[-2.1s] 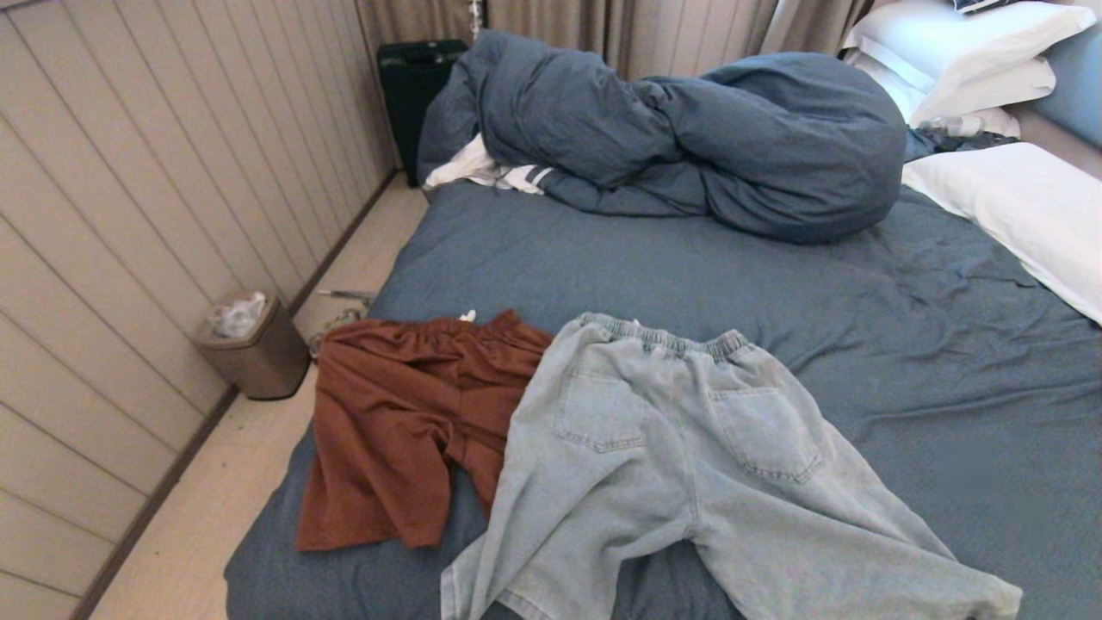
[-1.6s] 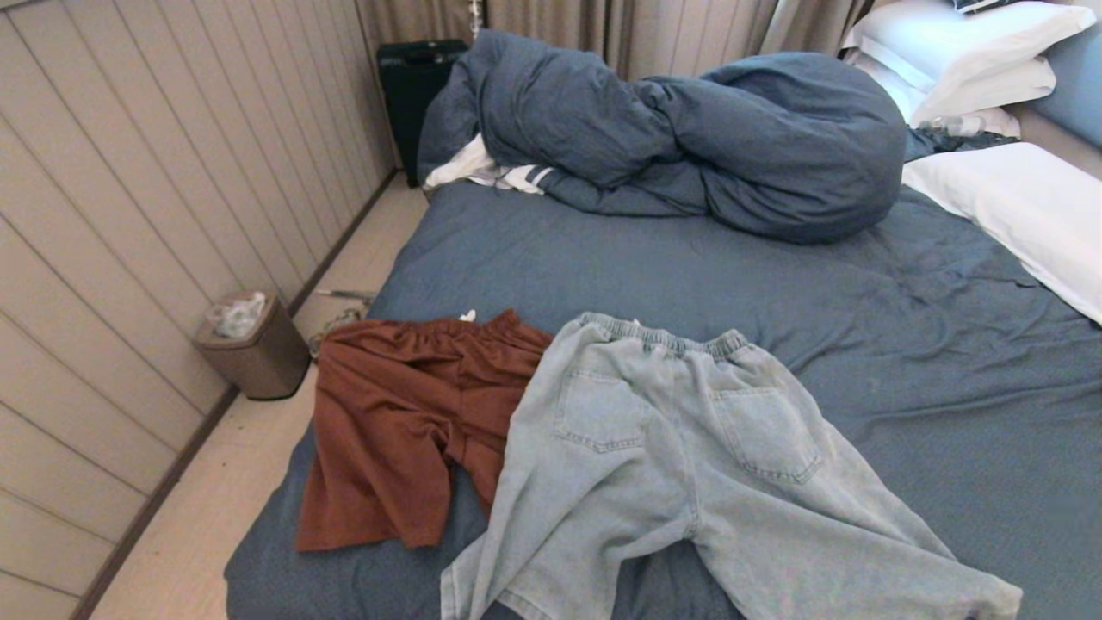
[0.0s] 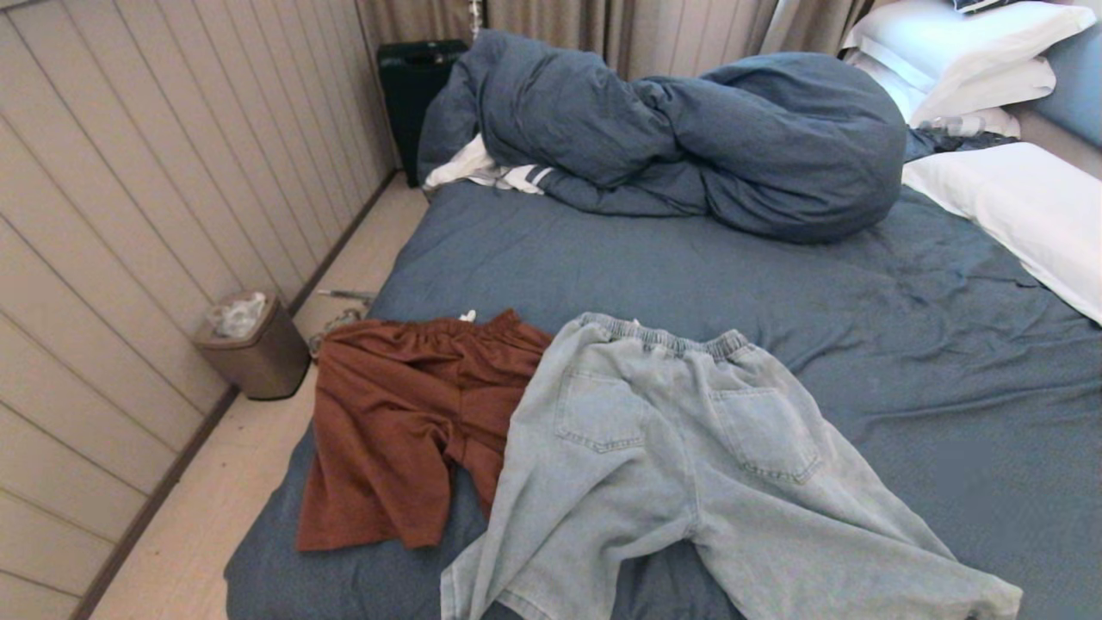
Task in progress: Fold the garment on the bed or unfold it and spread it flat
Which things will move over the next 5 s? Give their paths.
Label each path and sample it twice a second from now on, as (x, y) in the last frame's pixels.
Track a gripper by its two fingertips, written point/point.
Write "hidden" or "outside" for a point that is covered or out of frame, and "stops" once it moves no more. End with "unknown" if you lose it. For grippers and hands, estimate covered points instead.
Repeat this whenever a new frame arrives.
robot's left gripper: outside outside outside outside outside outside (107, 471)/(109, 471) (204, 516)/(205, 516) (322, 408)/(323, 408) (428, 326)/(429, 326) (500, 308)/(501, 307)
robot's right gripper: outside outside outside outside outside outside outside outside outside (982, 344)/(985, 345) (814, 311)/(817, 312)

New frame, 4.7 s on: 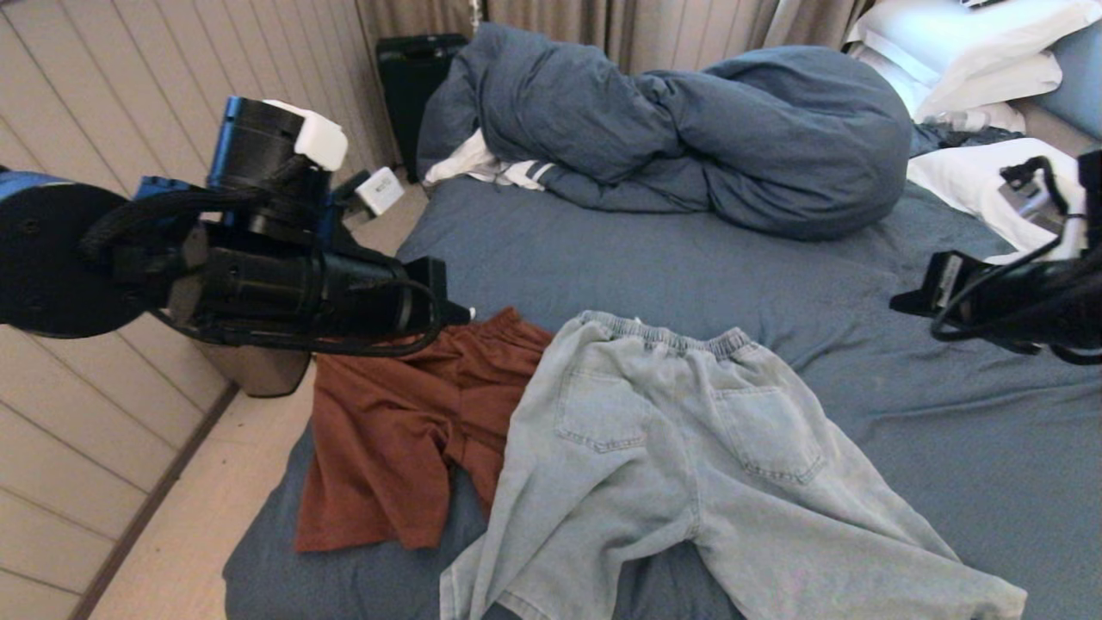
robot's left gripper: (464, 315)/(465, 314) (513, 327)/(514, 326) (519, 357)/(520, 356) (519, 372)/(520, 372) (498, 349)/(499, 349) (463, 351)/(465, 351) (457, 354)/(458, 354) (458, 362)/(459, 362) (446, 362)/(447, 362) (418, 384)/(419, 384) (413, 390)/(414, 390)
robot's right gripper: (884, 302)/(887, 303) (745, 344)/(747, 345) (730, 399)/(733, 399) (757, 347)/(759, 348) (765, 327)/(767, 328) (746, 323)/(763, 324) (721, 328)/(765, 332) (717, 347)/(764, 350) (735, 336)/(739, 337) (676, 299)/(681, 299) (587, 302)/(593, 302)

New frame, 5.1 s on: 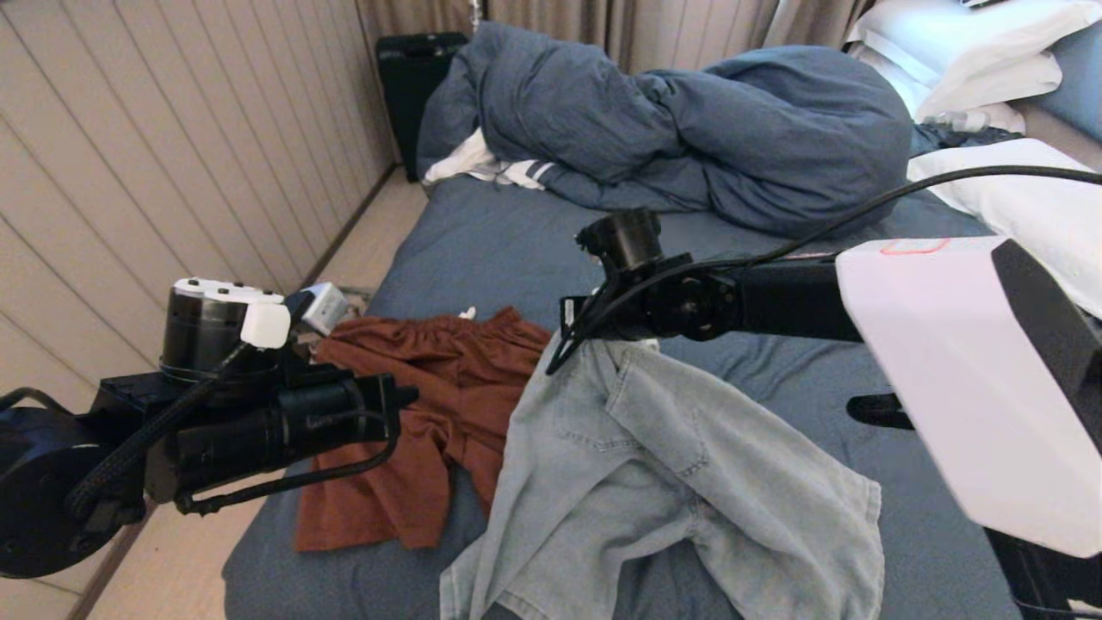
light blue denim shorts: (665, 487) (662, 489) (659, 491) (659, 491) (659, 491) (659, 491) (659, 491) (659, 491) (661, 491) (647, 484) (610, 479)
robot's left gripper: (414, 392)/(415, 391) (423, 403)/(424, 403) (430, 411)/(431, 411) (429, 412)/(431, 412) (434, 419)/(435, 419) (438, 425)/(439, 425) (441, 431)/(443, 431) (445, 434)/(446, 434) (446, 434)/(447, 434) (451, 437)/(452, 437) (444, 423)/(446, 424)
robot's right gripper: (571, 318)/(577, 317) (542, 342)/(573, 339) (523, 329)/(578, 325) (641, 292)/(685, 295) (855, 386)/(857, 386) (859, 447)/(895, 453) (823, 475)/(882, 485) (825, 485)/(862, 491) (839, 480)/(842, 480) (788, 424)/(791, 424) (648, 363)/(652, 362)

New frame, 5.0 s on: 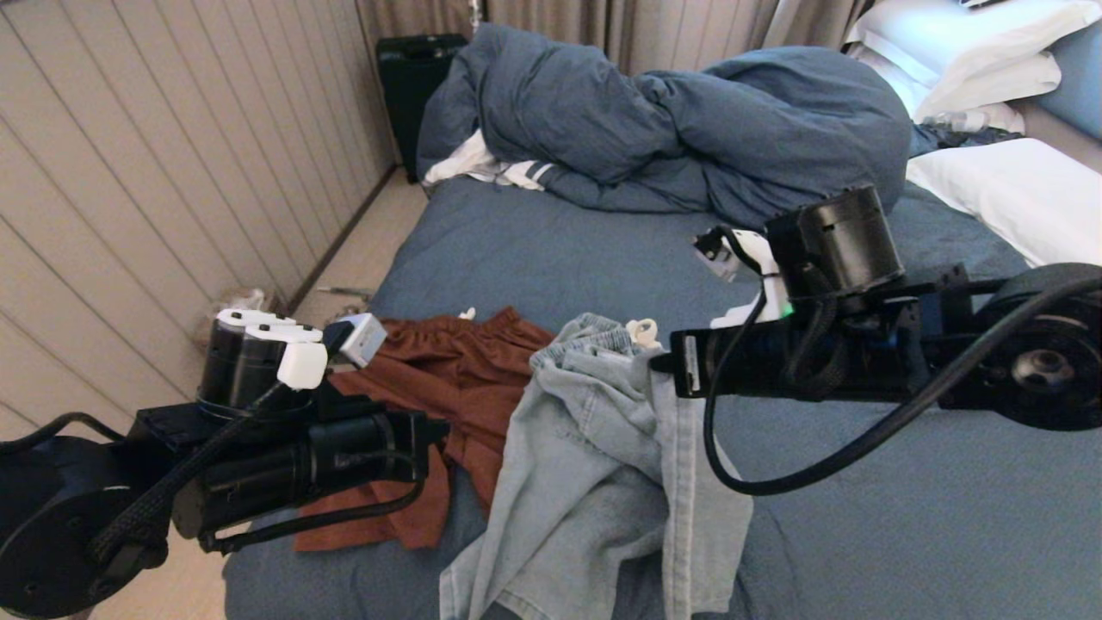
light blue denim shorts: (610, 479) (593, 485) (582, 491) (576, 495) stops
robot's left gripper: (444, 423)/(446, 424) (425, 393)/(426, 393) (410, 373)/(411, 373) (407, 369)/(409, 369) (407, 368)/(408, 368) (408, 371)/(410, 370) (409, 373)/(410, 373) (410, 373)/(411, 373) (420, 384)/(422, 384) (439, 387)/(440, 387) (438, 399)/(439, 399)
robot's right gripper: (648, 363)/(652, 362) (521, 431)/(525, 430) (471, 525)/(476, 522) (422, 599)/(426, 595) outside outside outside outside/(531, 577) (572, 498)/(611, 479) (627, 381)/(630, 380) (630, 362)/(660, 360)

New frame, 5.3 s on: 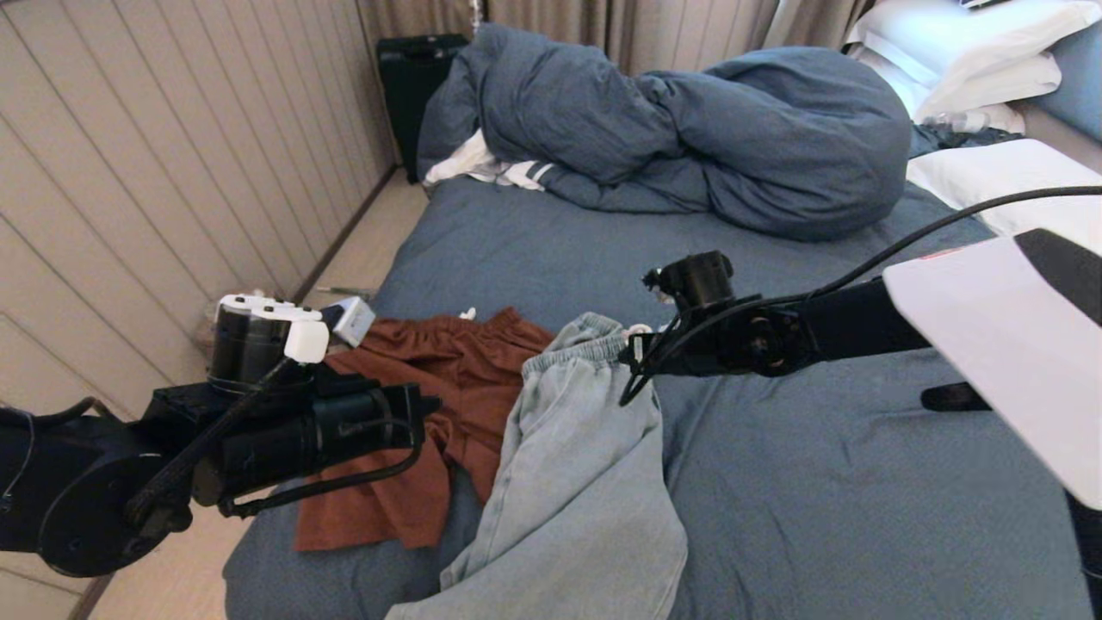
light blue denim shorts: (570, 501) (570, 501) (570, 499) (574, 495) (596, 470) (660, 423) (742, 393) (806, 379) (815, 381) (781, 397) (775, 413)
rust brown shorts: (430, 427) (430, 427) (430, 427) (431, 427) (438, 426) (454, 424) (467, 424) (475, 427) stops
robot's left gripper: (435, 400)/(436, 400) (432, 401)/(433, 401) (433, 404)/(434, 404) (433, 406)/(434, 406) (434, 408)/(435, 407) (435, 408)/(436, 407) (440, 414)/(442, 414) (442, 417)/(443, 417) (448, 422)/(450, 422) (449, 428)/(450, 428) (457, 439)/(459, 439)
robot's right gripper: (618, 357)/(661, 355) (607, 368)/(660, 364) (606, 372)/(639, 370) (623, 362)/(626, 362) (662, 302)/(666, 302) (758, 264)/(763, 265) (864, 267)/(869, 267) (966, 269)/(972, 270) (910, 272)/(915, 273) (732, 333)/(736, 332) (759, 407)/(763, 405)

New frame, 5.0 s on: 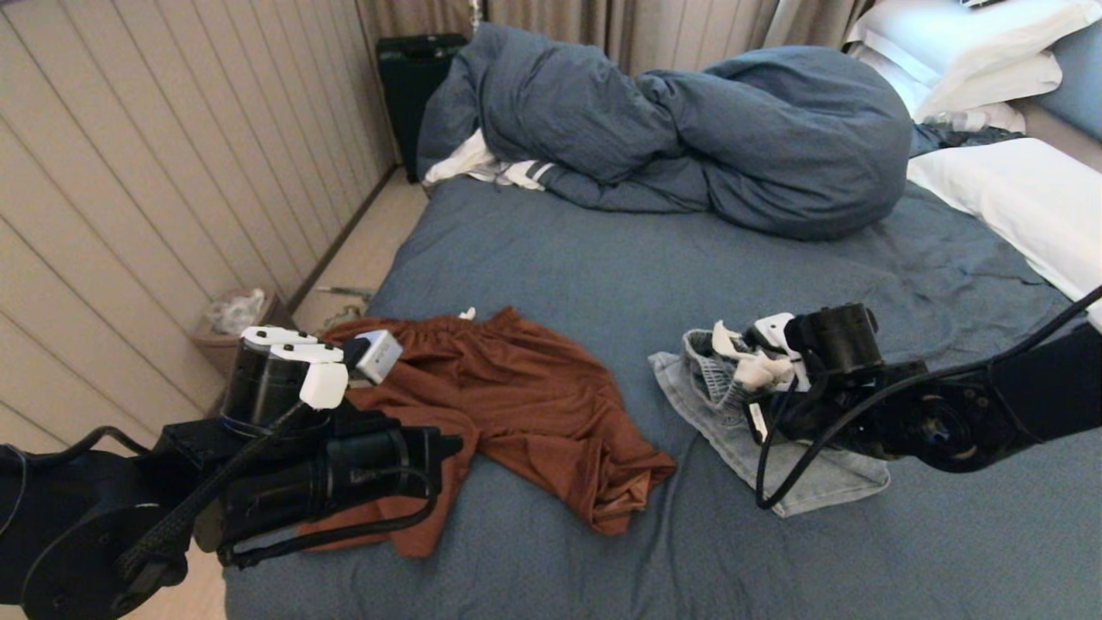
robot's left gripper: (457, 439)/(459, 439) (460, 444)/(461, 444) (461, 442)/(463, 443) (461, 442)/(463, 442) (461, 441)/(462, 441) (469, 457)/(470, 457) (474, 466)/(475, 466) stops
robot's right gripper: (759, 407)/(763, 405) (759, 459)/(791, 447) (718, 433)/(776, 410) (755, 372)/(786, 366) (796, 371)/(798, 371) (798, 412)/(801, 412) (801, 455)/(803, 456) (802, 458)/(804, 458) (819, 384)/(822, 385) (837, 358)/(878, 361) (823, 410)/(883, 408)

